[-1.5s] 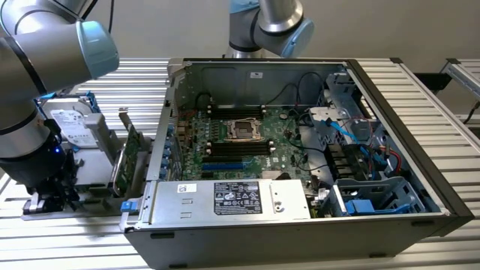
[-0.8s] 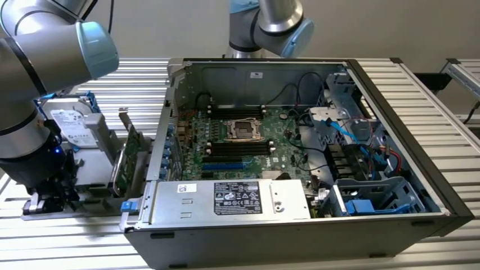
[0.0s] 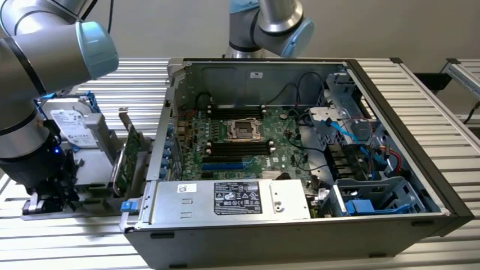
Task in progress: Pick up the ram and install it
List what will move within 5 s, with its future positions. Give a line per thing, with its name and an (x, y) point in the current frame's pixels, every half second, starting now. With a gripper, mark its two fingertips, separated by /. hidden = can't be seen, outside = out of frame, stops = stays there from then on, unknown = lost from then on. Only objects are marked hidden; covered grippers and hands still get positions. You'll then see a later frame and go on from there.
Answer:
green RAM stick: (61, 204) (61, 204) (61, 204) (61, 204) (61, 204) (61, 204) (60, 203) (60, 203) (58, 202) (53, 198) (46, 192)
gripper: (72, 202)/(69, 211) (72, 201)/(69, 211) (72, 204)/(70, 209) (71, 204)/(70, 208) (71, 205)/(70, 207) (71, 205)/(70, 207) (71, 205)/(70, 207) (70, 204)/(69, 206) (68, 202)/(67, 204) (63, 198)/(63, 199) (57, 191)/(57, 193)

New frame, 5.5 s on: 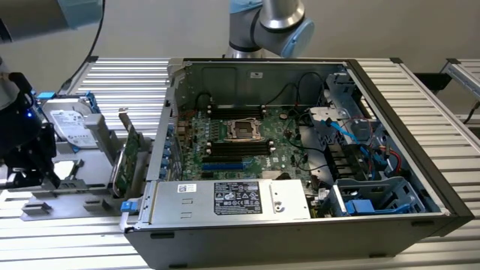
green RAM stick: (42, 184) (45, 177) (49, 169) (53, 161) (62, 156) (71, 152) (80, 147) (88, 141) (95, 134) (101, 124) (116, 122)
gripper: (52, 184)/(52, 186) (56, 176)/(55, 178) (60, 168)/(59, 170) (65, 160)/(64, 162) (71, 154)/(71, 155) (80, 149)/(79, 151) (90, 145)/(89, 147) (101, 140)/(100, 142) (105, 131)/(105, 133) (114, 124)/(113, 125) (128, 120)/(127, 122)

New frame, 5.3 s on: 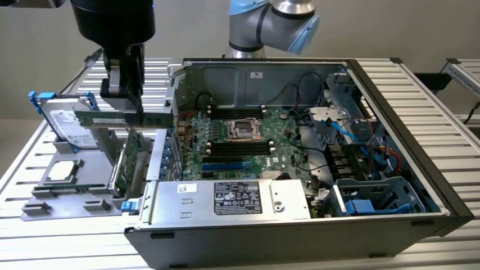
green RAM stick: (125, 120) (141, 117) (156, 116) (172, 114) (187, 112) (198, 109) (209, 106) (219, 103) (228, 100) (232, 97) (235, 95)
gripper: (137, 118)/(136, 120) (152, 116)/(152, 118) (168, 115)/(168, 116) (183, 113)/(183, 115) (197, 112)/(197, 113) (211, 109)/(211, 111) (222, 105)/(223, 107) (230, 102)/(230, 104) (236, 100)/(236, 101) (239, 97)/(240, 98) (243, 94)/(243, 96)

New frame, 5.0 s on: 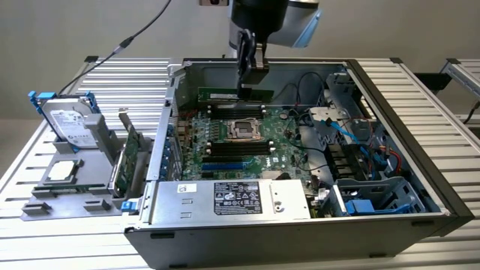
green RAM stick: (235, 95) (239, 93) (243, 91) (248, 89) (249, 90) (250, 90) (250, 90) (250, 90) (248, 93) (247, 96) (245, 100)
gripper: (243, 94)/(243, 96) (247, 92)/(247, 93) (250, 90)/(251, 91) (255, 88)/(255, 90) (256, 89)/(256, 90) (256, 89)/(256, 90) (256, 89)/(256, 90) (256, 89)/(256, 90) (255, 91)/(255, 92) (252, 95)/(253, 96) (250, 99)/(251, 100)

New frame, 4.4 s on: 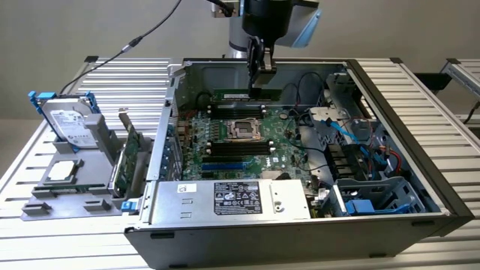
green RAM stick: (247, 95) (245, 100) (244, 103) (244, 106) (244, 111) (244, 116) (244, 121) (244, 125) (244, 130) (243, 133) (243, 136)
gripper: (253, 94)/(253, 95) (251, 98)/(251, 99) (250, 102)/(250, 103) (250, 105)/(250, 106) (250, 110)/(250, 111) (250, 115)/(250, 116) (250, 120)/(250, 121) (249, 125)/(250, 126) (249, 129)/(249, 130) (249, 132)/(249, 133) (249, 135)/(249, 136)

